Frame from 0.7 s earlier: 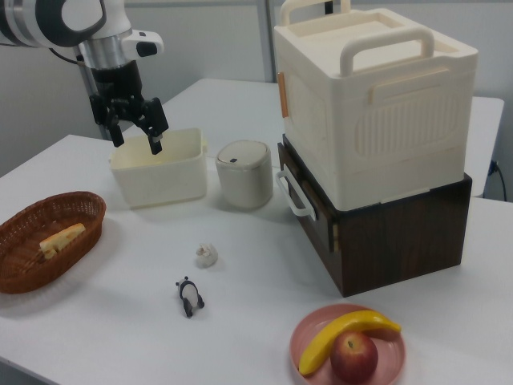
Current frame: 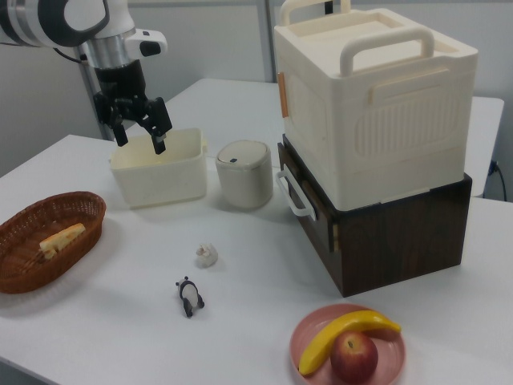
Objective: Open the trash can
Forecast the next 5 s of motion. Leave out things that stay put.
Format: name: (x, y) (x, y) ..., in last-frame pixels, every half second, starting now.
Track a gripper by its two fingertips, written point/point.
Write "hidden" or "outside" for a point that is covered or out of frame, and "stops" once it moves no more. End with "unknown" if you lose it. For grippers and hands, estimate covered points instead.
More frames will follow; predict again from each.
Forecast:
gripper: (162, 151)/(127, 145) (161, 152)/(128, 147) (149, 151)/(140, 150) (151, 140)/(151, 140) (181, 124)/(181, 124) (200, 125)/(200, 125) (210, 123)/(210, 123) (215, 129)/(214, 129) (221, 134)/(221, 134) (226, 143)/(226, 143) (228, 146)/(228, 146)

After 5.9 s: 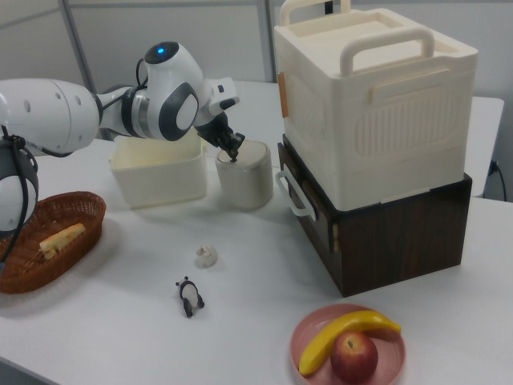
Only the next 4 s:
small beige trash can: (244, 175) (244, 175) (244, 175) (244, 175) (245, 175) (245, 169) (245, 164) stops
gripper: (237, 156)/(237, 156) (237, 157)/(237, 157) (238, 159)/(237, 159) (237, 160)/(237, 159) (239, 148)/(239, 148) (208, 130)/(200, 127) (179, 142)/(150, 135) (171, 143)/(142, 134) (173, 144)/(141, 134)

